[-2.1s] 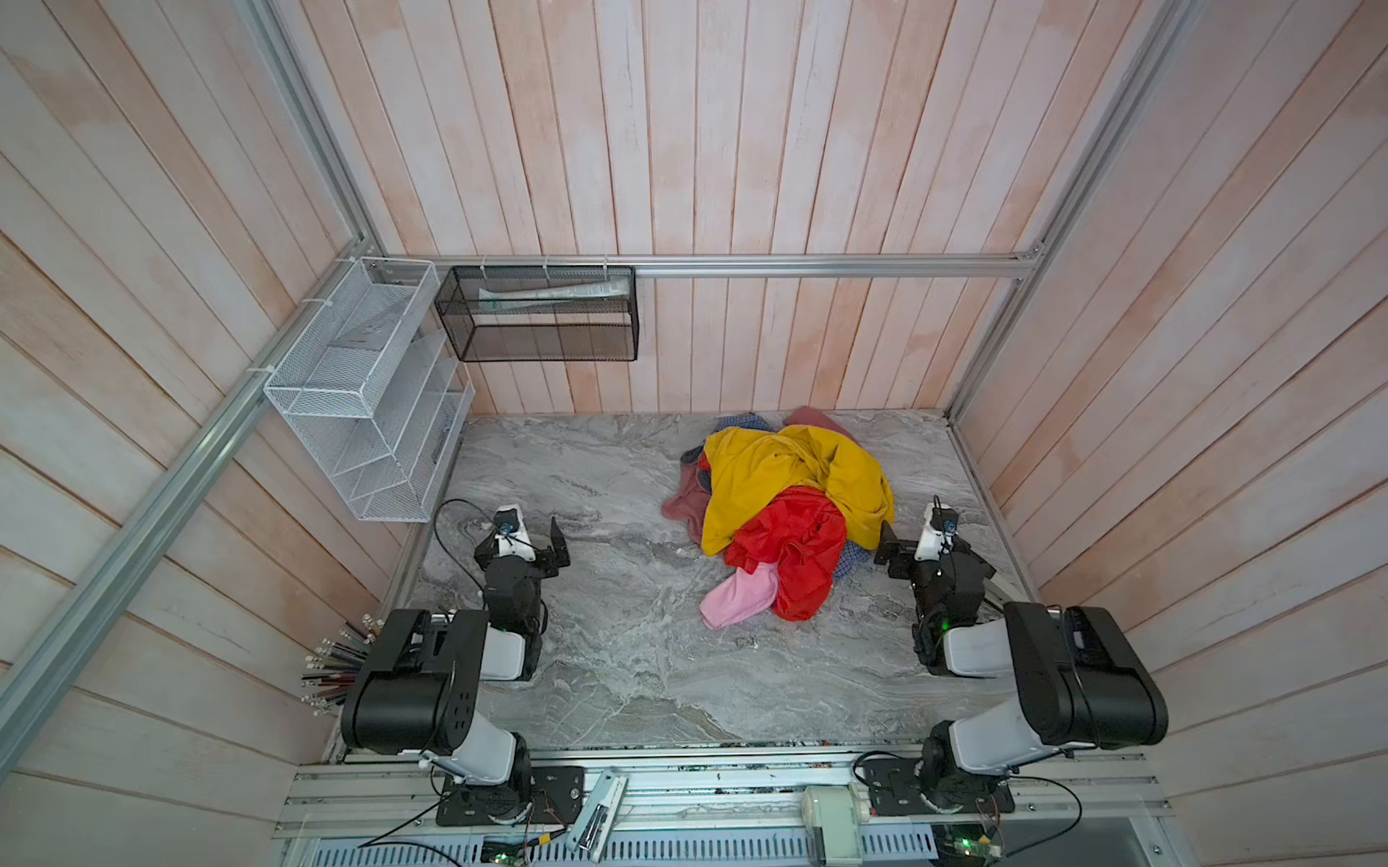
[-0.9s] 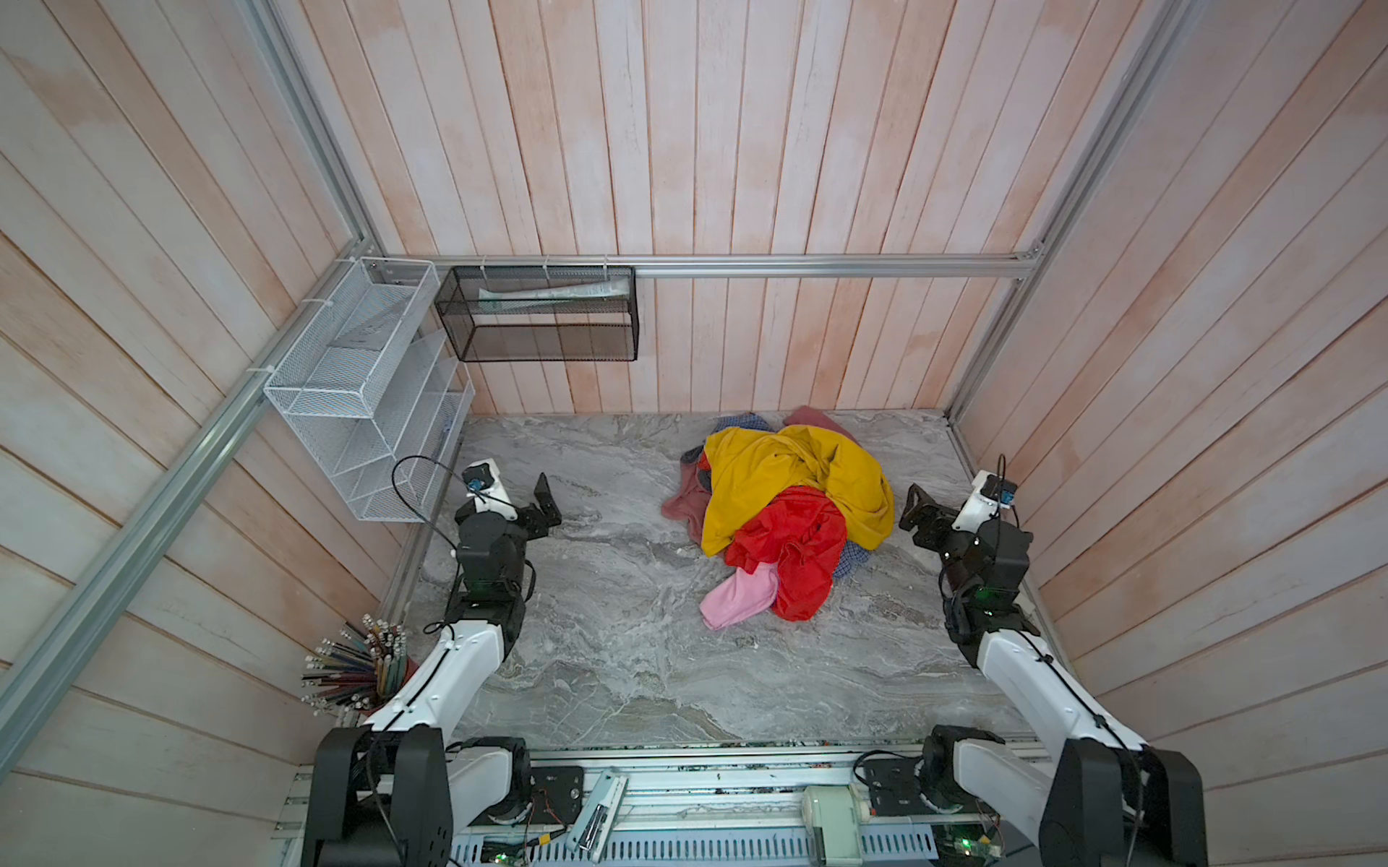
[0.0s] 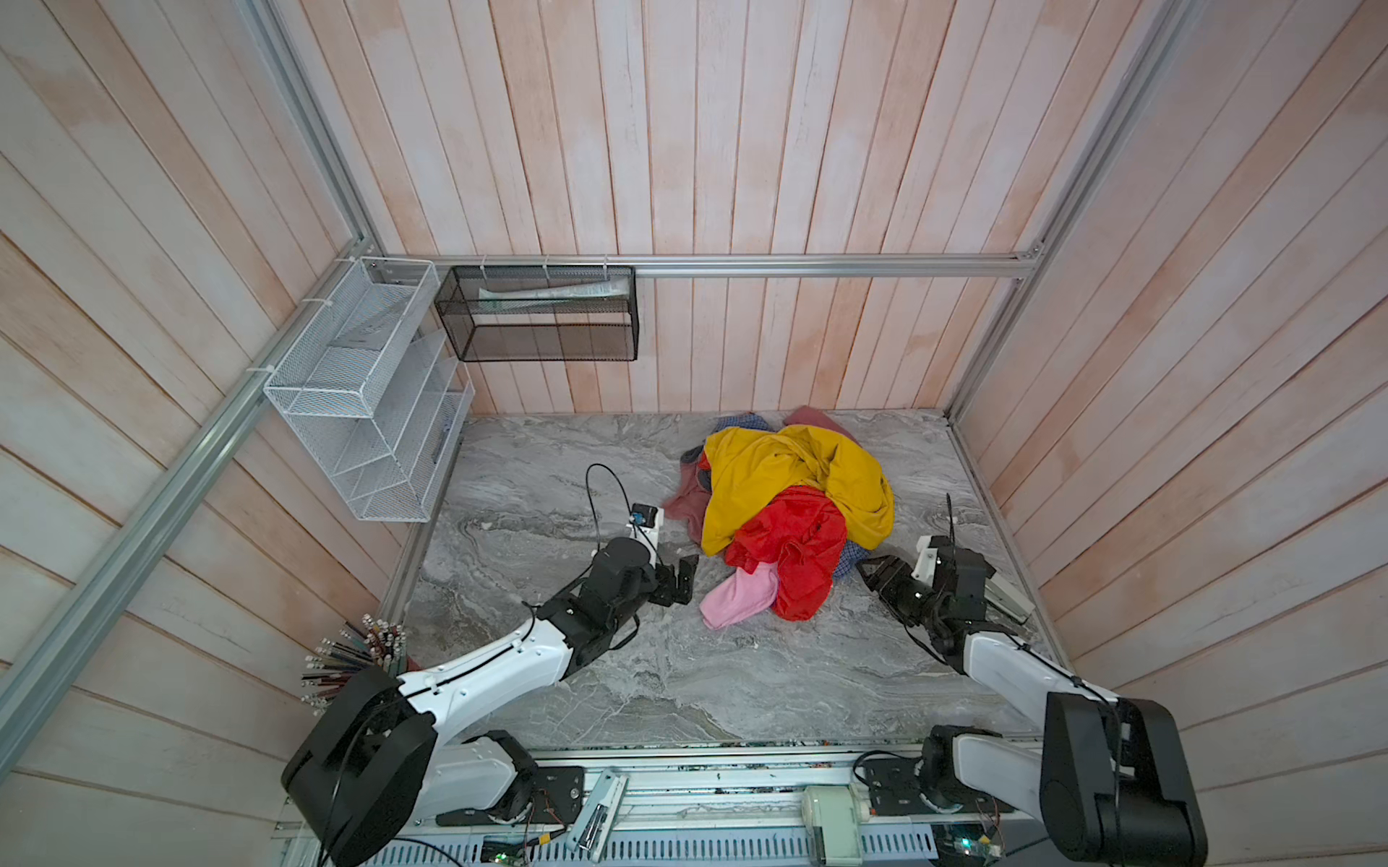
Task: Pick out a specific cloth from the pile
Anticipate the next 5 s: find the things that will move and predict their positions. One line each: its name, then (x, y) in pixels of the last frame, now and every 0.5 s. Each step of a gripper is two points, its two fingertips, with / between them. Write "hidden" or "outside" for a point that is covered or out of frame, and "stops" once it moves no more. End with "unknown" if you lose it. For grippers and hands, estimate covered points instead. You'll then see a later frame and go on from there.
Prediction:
pink cloth: (742, 592) (742, 592) (743, 590) (751, 578) (763, 552) (770, 521) (771, 506) (763, 501) (729, 611) stops
red cloth: (792, 546) (792, 546) (792, 546) (795, 547) (802, 546) (810, 534) (813, 528) (813, 533) (785, 551) stops
left gripper: (666, 551)/(698, 557) (727, 581)/(743, 596) (743, 578)/(750, 592) (762, 561)/(766, 567) (776, 527)/(781, 531) (785, 489)/(789, 494) (784, 464)/(788, 468) (779, 431)/(783, 436) (764, 376)/(774, 378) (745, 534)/(759, 541) (759, 589)/(777, 600)
right gripper: (857, 561)/(881, 568) (849, 553)/(868, 563) (838, 547)/(856, 561) (807, 549)/(822, 567) (801, 543)/(809, 562) (812, 538)/(815, 554) stops

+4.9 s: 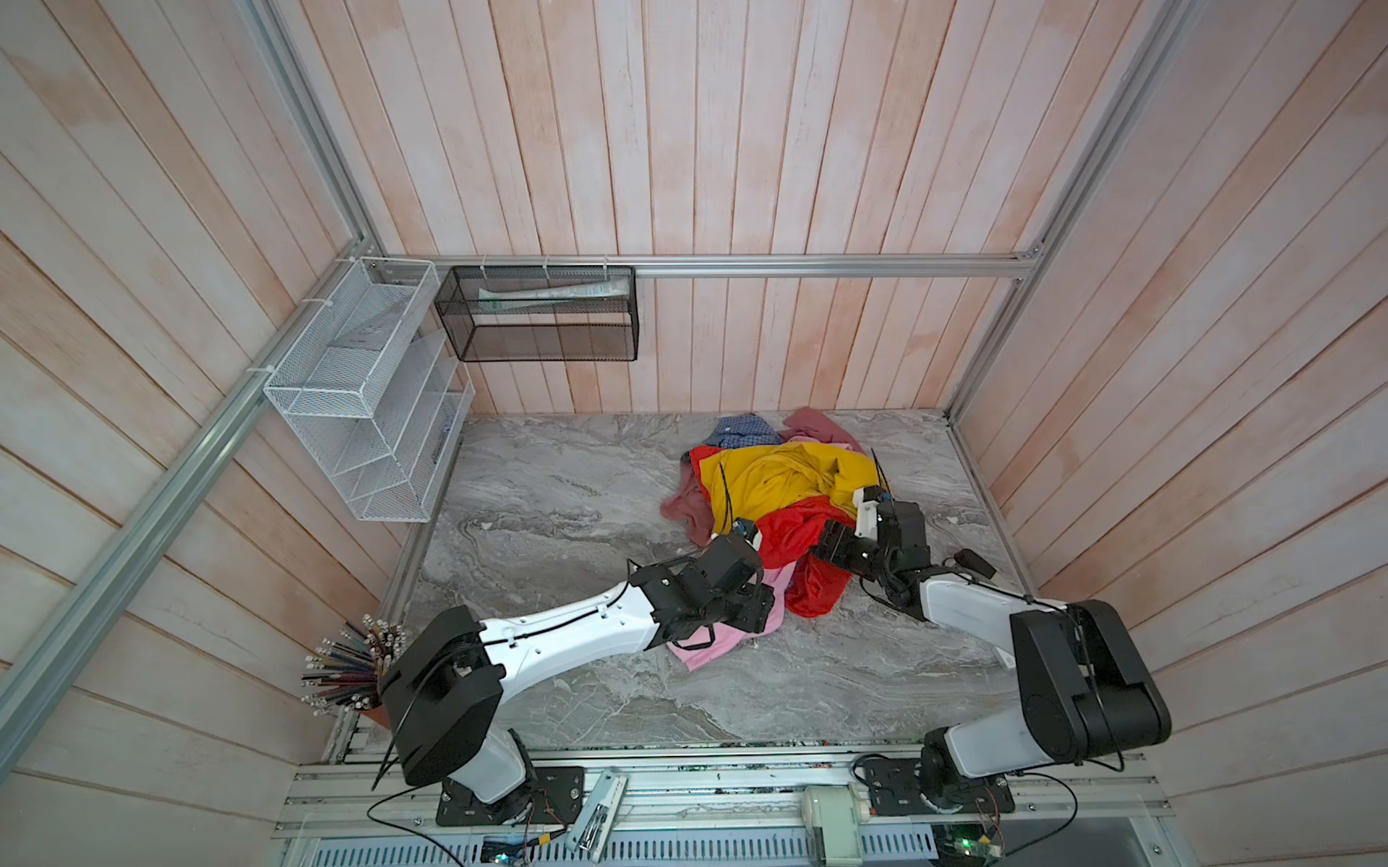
pink cloth: (729, 611) (729, 615) (729, 619) (730, 623) (731, 624) (732, 621) (734, 595) (735, 554) (737, 489) (736, 450) (692, 425)
left gripper: (757, 590)/(774, 600) (770, 586)/(787, 600) (779, 583)/(791, 595) (778, 583)/(789, 595) (779, 583)/(789, 596) (785, 585)/(791, 593) (778, 555)/(782, 561) (762, 504)/(767, 509) (747, 430)/(751, 434) (734, 378)/(738, 382) (679, 346)/(684, 349)

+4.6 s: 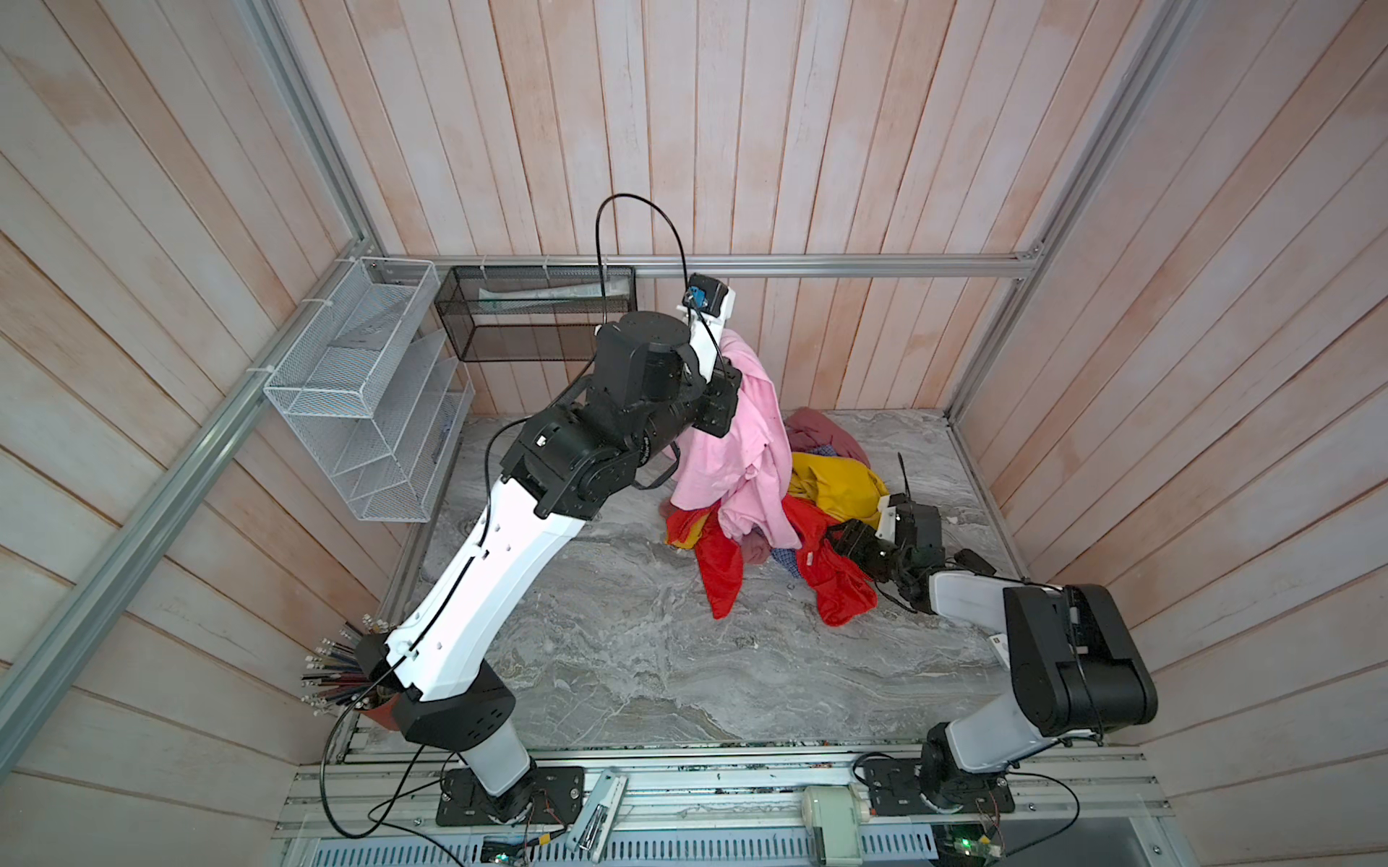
pink cloth: (735, 444) (681, 420) (627, 395) (562, 431) (544, 474) (534, 517) (537, 525) (546, 538) (551, 559) (549, 566) (549, 577)
left gripper: (731, 368)/(735, 373) (666, 340)/(671, 343) (601, 311)/(607, 314) (543, 341)/(549, 343) (524, 398)/(530, 401) (511, 446)/(517, 448) (512, 441)/(518, 443) (542, 466)/(549, 468) (560, 520)/(566, 522) (564, 527)/(570, 529) (583, 546)/(590, 548)
right gripper: (828, 533)/(831, 544) (836, 521)/(838, 538) (844, 510)/(846, 532) (860, 499)/(860, 530) stops

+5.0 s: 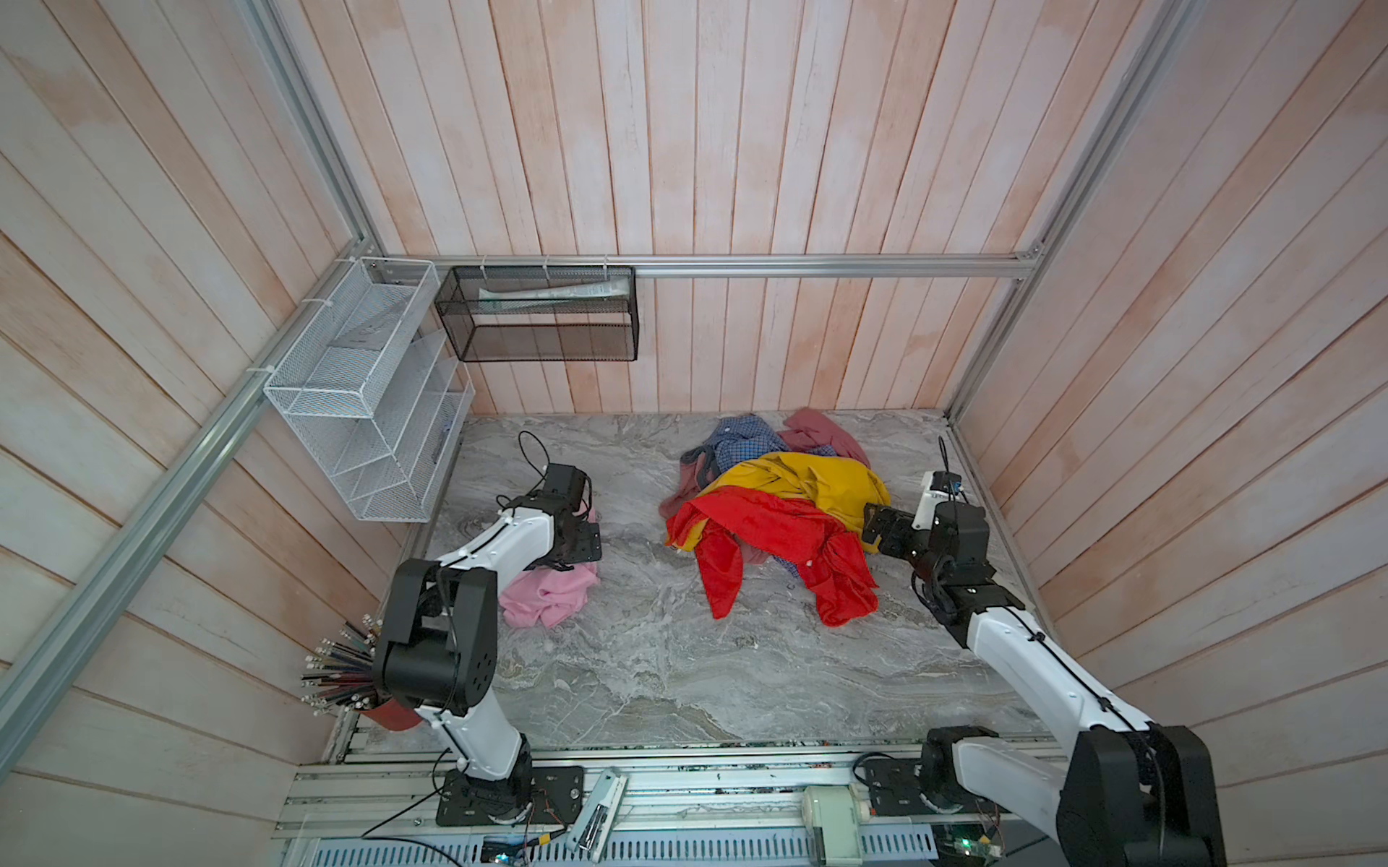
pink cloth: (549, 577) (555, 546) (561, 515) (564, 489) stops
left gripper: (583, 546)/(590, 548) (582, 516)/(588, 518) (580, 486)/(587, 488) (582, 463)/(588, 465) (592, 470)/(599, 473) (598, 476)/(606, 480) (571, 476)/(608, 484) (542, 481)/(609, 490) (508, 501)/(587, 503) (484, 540)/(553, 531) (473, 555)/(536, 538)
right gripper: (865, 505)/(863, 540) (867, 507)/(865, 540) (868, 508)/(866, 541) (870, 510)/(867, 542) (872, 512)/(868, 545) (874, 512)/(869, 546) (873, 511)/(874, 546) (872, 509)/(878, 546) (878, 520)/(913, 540) (889, 533)/(946, 542) (883, 530)/(946, 536)

